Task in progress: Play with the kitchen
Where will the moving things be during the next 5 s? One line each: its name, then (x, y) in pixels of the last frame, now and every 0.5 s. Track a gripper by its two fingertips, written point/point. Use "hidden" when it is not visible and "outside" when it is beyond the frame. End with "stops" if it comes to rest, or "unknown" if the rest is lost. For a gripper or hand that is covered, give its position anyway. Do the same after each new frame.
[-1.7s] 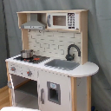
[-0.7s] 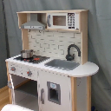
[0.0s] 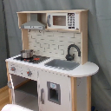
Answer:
white robot gripper: outside outside outside outside (1, 52)/(7, 65) (5, 49)/(10, 60) (7, 46)/(11, 58) (8, 44)/(11, 57) (10, 44)/(11, 57) (12, 43)/(12, 56) (15, 44)/(14, 55)

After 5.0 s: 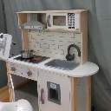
white robot gripper: (15, 44)/(14, 55) (19, 43)/(17, 54) (23, 42)/(20, 53) (24, 42)/(21, 51) (25, 43)/(22, 51) (25, 43)/(23, 51) (26, 45)/(24, 51) (27, 46)/(26, 52) (28, 47)/(27, 52) (27, 48)/(27, 53) (26, 49)/(27, 53)

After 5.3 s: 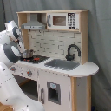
small steel pot: (27, 54) (27, 54) (27, 54) (27, 54) (29, 53) (32, 53) (36, 53) (39, 54) (42, 55) (44, 56) (46, 57)
white robot gripper: (25, 49)/(26, 54) (26, 50)/(28, 55) (27, 52)/(29, 57) (27, 53)/(29, 57) (28, 52)/(29, 56) (30, 51)/(31, 56) (33, 52)/(34, 56) (36, 53)/(37, 56) (39, 54)/(39, 58) (41, 55)/(41, 59) (43, 55)/(42, 59)

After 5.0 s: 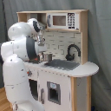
small steel pot: (46, 57) (49, 58) (53, 59) (57, 60) (59, 61) (60, 63) (60, 64) (59, 65) stops
white robot gripper: (43, 55)/(42, 59) (46, 56)/(45, 61) (49, 57)/(48, 62) (53, 58)/(52, 62) (56, 59)/(54, 64) (58, 61)/(55, 65) (60, 58)/(53, 66) (53, 54)/(47, 61) (46, 49)/(41, 57) (39, 45)/(34, 53) (30, 41)/(25, 49)

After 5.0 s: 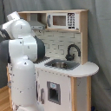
white robot gripper: (30, 41)/(25, 49) (18, 39)/(13, 48) outside outside outside outside outside outside outside outside outside

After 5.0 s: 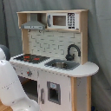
white toy oven door: hidden hidden hidden (12, 95) (12, 95) (12, 95) (12, 95) (12, 95) (12, 95) (12, 95) (14, 95)
white robot gripper: outside outside outside outside outside outside outside outside outside (7, 95)/(7, 105) (13, 95)/(14, 105)

